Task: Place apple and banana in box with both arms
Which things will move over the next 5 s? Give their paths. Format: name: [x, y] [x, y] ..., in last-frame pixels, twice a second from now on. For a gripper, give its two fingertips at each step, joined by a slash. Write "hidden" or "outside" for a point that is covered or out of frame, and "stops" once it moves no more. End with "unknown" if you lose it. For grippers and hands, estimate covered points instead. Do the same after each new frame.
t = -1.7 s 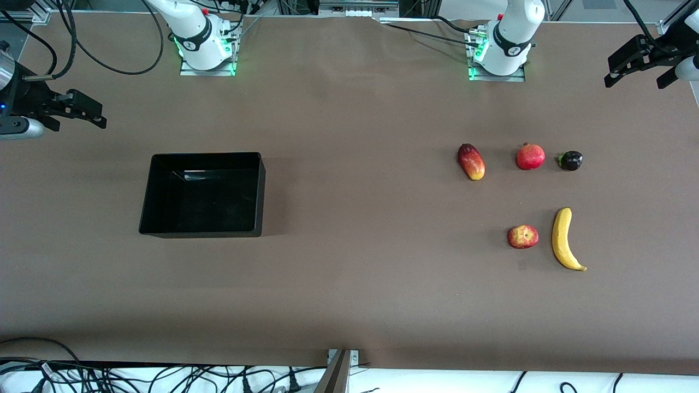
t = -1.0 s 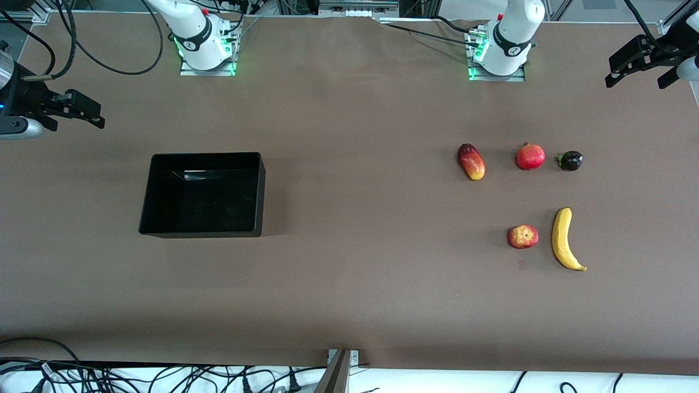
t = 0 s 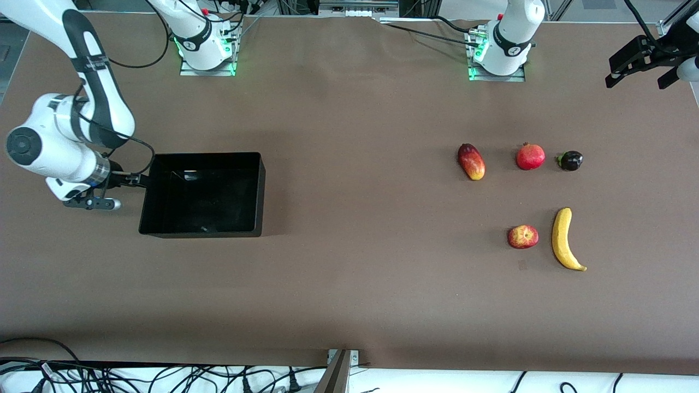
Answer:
black box: [203, 195] [213, 200] [222, 205] [281, 204] [387, 193] [408, 200] stops
robot's left gripper: [607, 85]/[655, 86] [607, 85]/[655, 86] [607, 85]/[655, 86] [607, 85]/[655, 86] [606, 85]/[655, 87] [606, 86]/[654, 87] [606, 86]/[654, 87] [600, 100]/[647, 102] [559, 201]/[597, 202] [538, 238]/[571, 239] [516, 247]/[546, 248]
robot's right gripper: [120, 184]/[149, 186] [139, 182]/[155, 183] [159, 185]/[160, 185] [224, 191]/[225, 191] [330, 176]/[331, 176] [351, 183]/[352, 183] [349, 186]/[360, 186] [309, 195]/[341, 197] [190, 164]/[229, 170] [101, 130]/[142, 134] [92, 126]/[133, 130]

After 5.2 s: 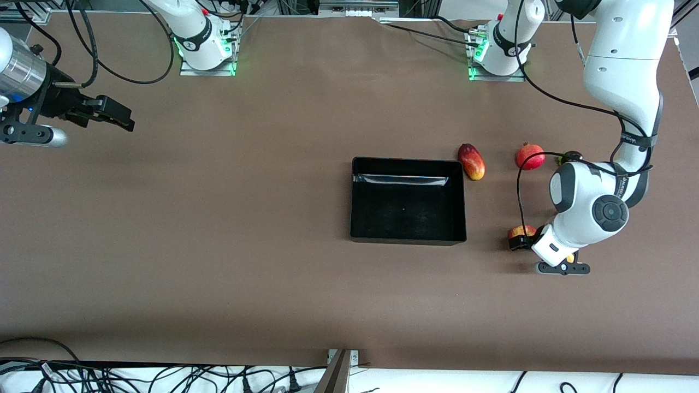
red-yellow apple: [523, 237] [522, 236] [520, 235] [483, 205] hidden hidden hidden hidden [390, 180] stops
robot's left gripper: [513, 248]/[543, 249] [506, 243]/[533, 243] [503, 242]/[523, 241] [474, 216]/[496, 211] [410, 188]/[431, 184] [385, 185]/[405, 183] [379, 189]/[398, 187] [375, 190]/[402, 185] [421, 198]/[451, 190] [520, 225]/[553, 225] [549, 240]/[581, 245]
robot's right gripper: [88, 123]/[130, 127] [90, 119]/[131, 124] [89, 116]/[130, 120] [73, 121]/[116, 125] [72, 123]/[115, 127] stops

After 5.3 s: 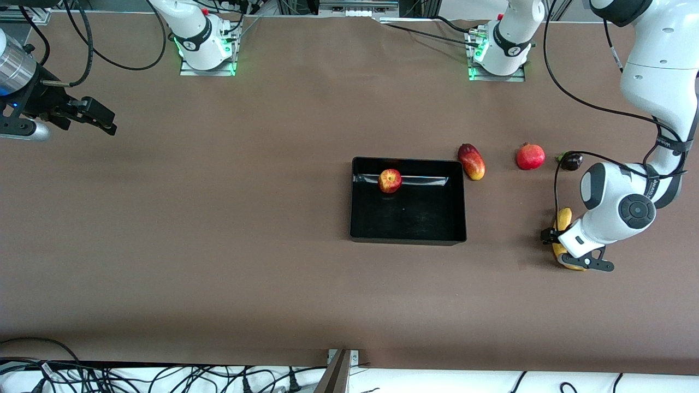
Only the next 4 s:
yellow banana: [565, 240] [563, 238] [522, 207] [442, 184] [418, 194] hidden hidden [416, 204] [416, 204]
robot's left gripper: [545, 242]/[574, 247] [556, 236]/[567, 238] [508, 208]/[520, 209] [432, 187]/[443, 186] [409, 198]/[420, 197] [404, 205]/[414, 204] [400, 202]/[424, 199] [460, 181]/[496, 170] [559, 147]/[601, 141]

